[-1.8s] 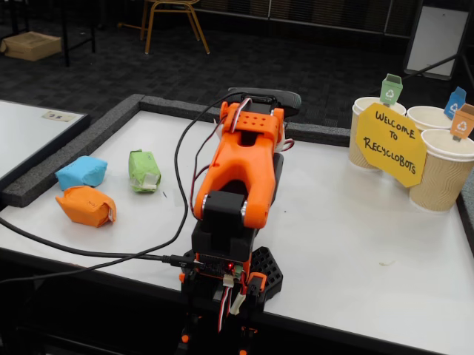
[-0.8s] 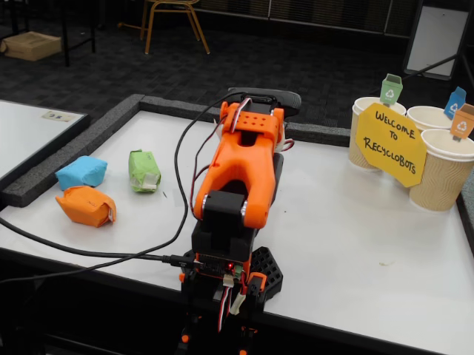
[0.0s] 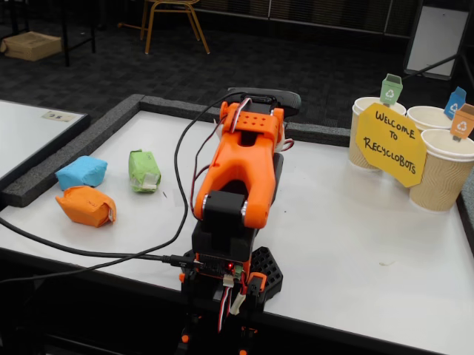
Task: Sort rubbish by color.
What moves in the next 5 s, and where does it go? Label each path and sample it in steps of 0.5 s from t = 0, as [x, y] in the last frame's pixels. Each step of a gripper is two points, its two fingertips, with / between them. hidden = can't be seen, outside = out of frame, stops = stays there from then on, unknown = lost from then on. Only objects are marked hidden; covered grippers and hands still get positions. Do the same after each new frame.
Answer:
gripper: [259, 187]/[259, 187] [259, 187]/[259, 187] [259, 187]/[259, 187] [260, 184]/[260, 184] [262, 184]/[262, 184] [273, 172]/[273, 172] [277, 135]/[277, 135] [283, 98]/[283, 98] [285, 83]/[285, 83] [235, 97]/[235, 97] [200, 100]/[200, 100]

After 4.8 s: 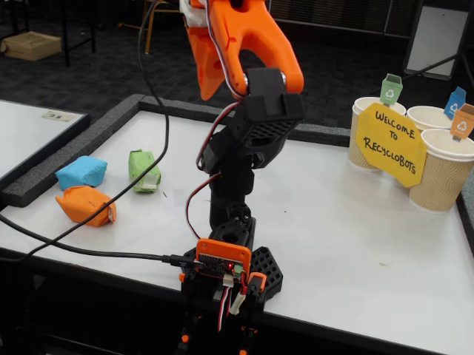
gripper: [207, 100]/[207, 99] [195, 98]/[195, 98] [187, 77]/[187, 77] [135, 113]/[135, 113] [119, 119]/[119, 119] [118, 136]/[118, 136] [128, 160]/[128, 160] [135, 145]/[135, 145] [145, 151]/[145, 151] [154, 153]/[134, 150] [162, 173]/[137, 172]

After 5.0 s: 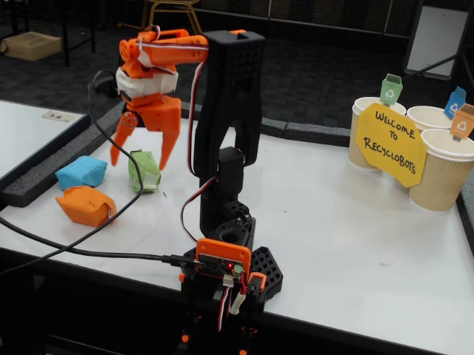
green paper wad: [144, 172] [141, 170] [138, 165] [144, 160] [150, 137] [163, 89] [242, 77] [297, 65] [322, 67] [335, 80] [347, 86]
gripper: [162, 173]/[137, 172] [160, 177]/[140, 176] [154, 173]/[146, 172] [154, 167]/[151, 166] [160, 141]/[156, 141] [173, 97]/[169, 96] [250, 80]/[247, 77] [284, 81]/[283, 77] [311, 84]/[310, 80] [325, 103]/[325, 98] [334, 102]/[334, 98]

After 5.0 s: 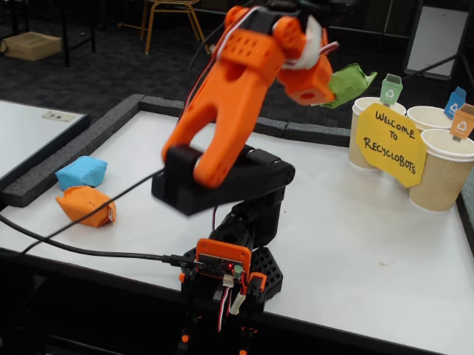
green paper wad: [347, 86] [369, 77] [379, 75] [385, 68] hidden hidden hidden hidden hidden hidden hidden
gripper: [334, 102]/[334, 98] [361, 88]/[361, 84] [375, 82]/[375, 79] [383, 73]/[383, 68] [382, 75]/[382, 66] [367, 85]/[366, 79] [305, 60]/[304, 55] [226, 103]/[222, 98] [186, 120]/[180, 117] [159, 129]/[152, 125] [135, 132]/[127, 128]

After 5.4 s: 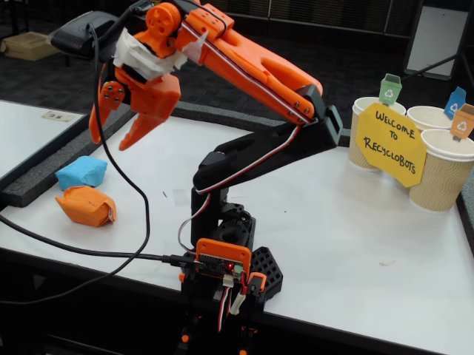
gripper: [120, 153]/[112, 150] [115, 177]/[107, 177] [83, 184]/[74, 185] [85, 196]/[76, 198] [59, 153]/[51, 152] [81, 148]/[80, 148] [108, 180]/[104, 176] [95, 193]/[95, 184] [60, 190]/[63, 176] [79, 184]/[89, 172] [84, 191]/[91, 181]

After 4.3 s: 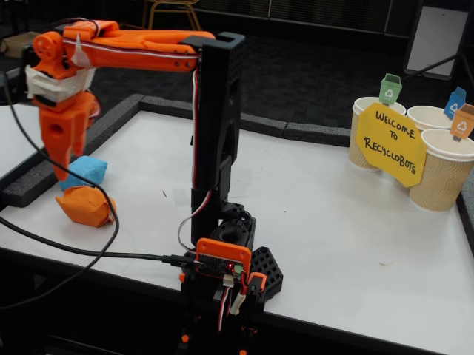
orange paper wad: [87, 206] [87, 206] [87, 206] [87, 206] [83, 208] [76, 210] [74, 210] [72, 211] [71, 208] [71, 193] [71, 179]
gripper: [68, 182]/[77, 170] [84, 187]/[94, 175] [83, 193]/[89, 184] [89, 204]/[97, 193] [90, 219]/[94, 212] [84, 222]/[85, 220] [87, 216]/[88, 215] [85, 213]/[87, 211] [92, 238]/[96, 228] [90, 234]/[91, 231] [84, 202]/[85, 200]

